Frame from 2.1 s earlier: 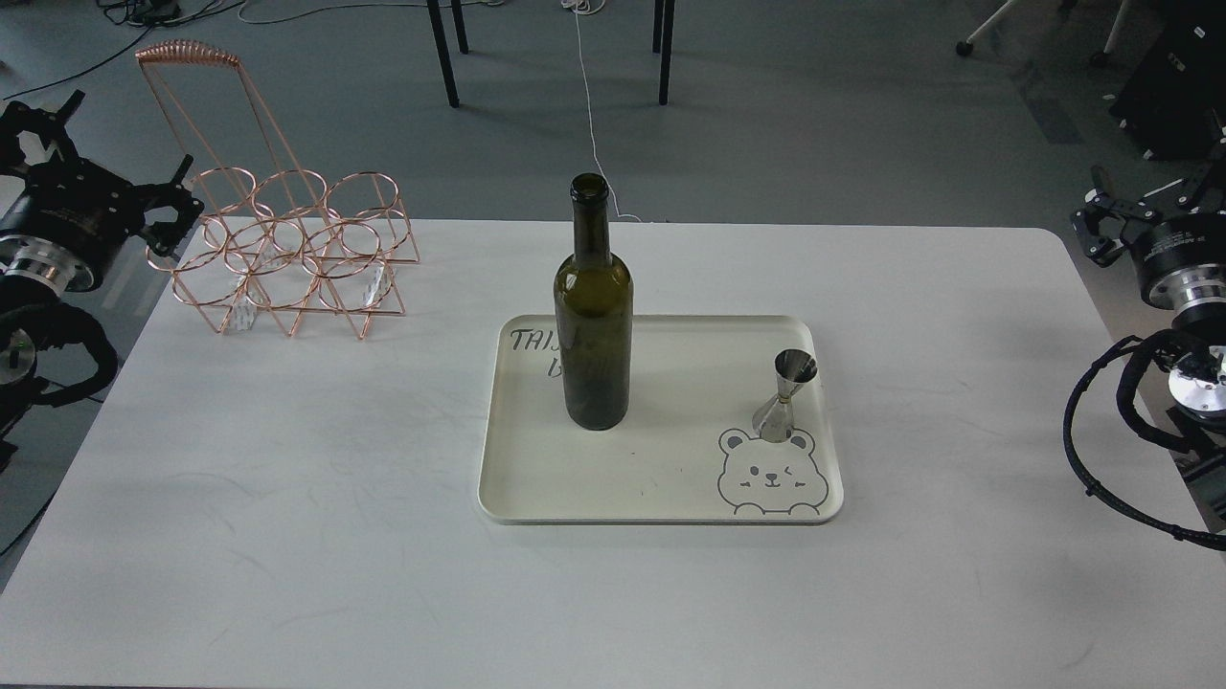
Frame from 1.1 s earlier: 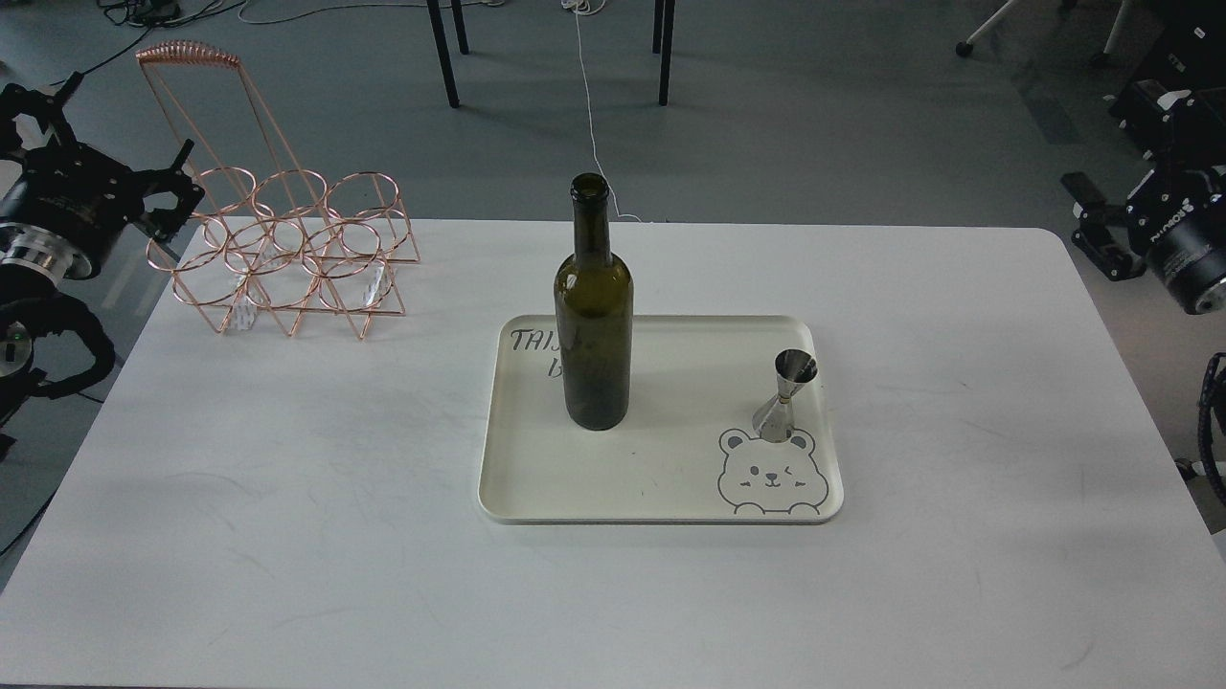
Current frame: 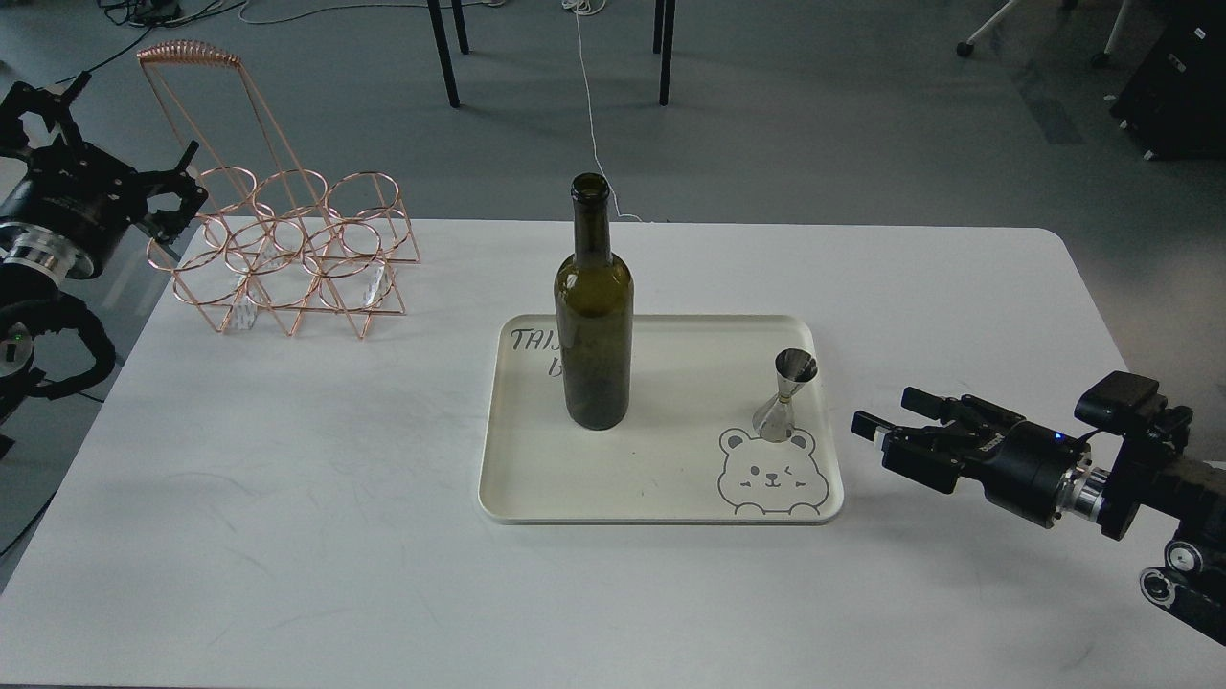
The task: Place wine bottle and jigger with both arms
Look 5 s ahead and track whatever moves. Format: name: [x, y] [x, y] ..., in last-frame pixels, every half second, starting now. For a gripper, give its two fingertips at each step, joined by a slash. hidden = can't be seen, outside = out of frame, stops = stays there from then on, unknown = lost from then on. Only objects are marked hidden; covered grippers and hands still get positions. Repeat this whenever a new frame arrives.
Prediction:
steel jigger: [784, 394] [779, 393] [779, 388] [807, 363] [894, 325] [998, 377] [986, 389] stops
robot's left gripper: [90, 82]/[190, 142] [90, 87]/[189, 147] [87, 86]/[187, 145] [83, 85]/[184, 144] [73, 80]/[175, 140] [82, 80]/[183, 140] [81, 76]/[182, 137] [77, 75]/[179, 136] [44, 67]/[150, 132] [137, 27]/[213, 128] [396, 126]/[367, 173]
robot's right gripper: [861, 417]/[904, 399] [789, 393]/[820, 370] [741, 402]/[769, 379] [771, 384]/[774, 382] [877, 314]/[880, 312] [990, 379]/[993, 378] [966, 390]/[986, 385] [985, 411]/[1041, 399] [1137, 341]/[1205, 347] outside outside/[1220, 95]

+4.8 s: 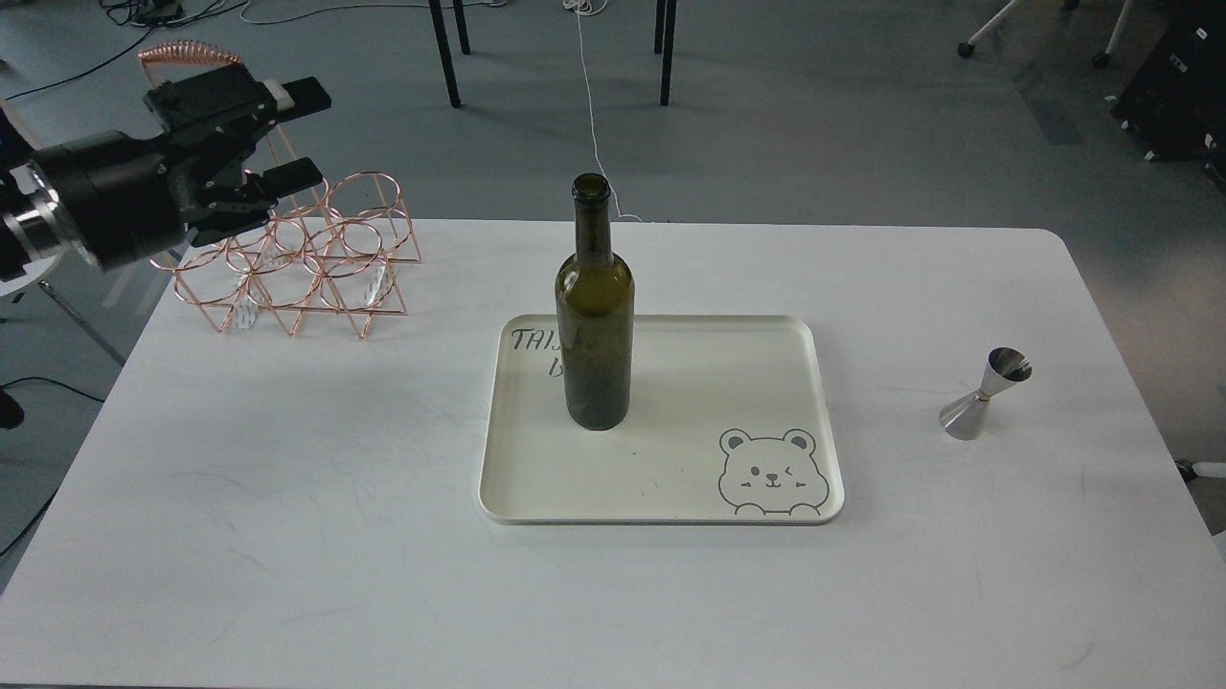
dark green wine bottle: [594, 316] [594, 316] [595, 312] [595, 309] [576, 266] [410, 157] [297, 113] [299, 143] [313, 193] [326, 215] [329, 217]
robot's left gripper: [303, 80]/[303, 159] [559, 261]/[503, 222] [620, 263]/[564, 215] [622, 217]/[605, 204] [594, 159]/[588, 154] outside outside outside [286, 74]/[271, 70] [299, 91]/[252, 82] outside
robot's right gripper: outside/[1206, 101] outside outside outside/[1224, 72] outside/[1221, 72] outside/[1216, 71] outside/[1216, 63] stops

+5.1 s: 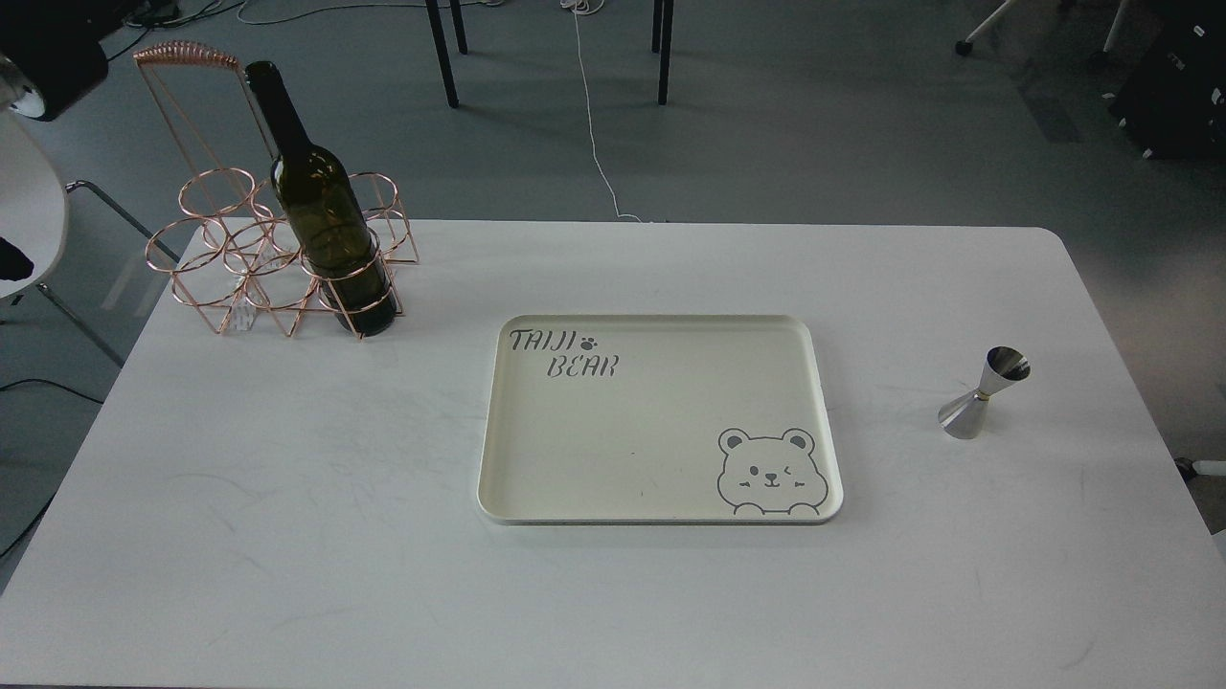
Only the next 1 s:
robot's left gripper: outside outside/[67, 59] [31, 98]/[128, 163]
robot's right gripper: outside/[1222, 54] outside outside/[1184, 139]

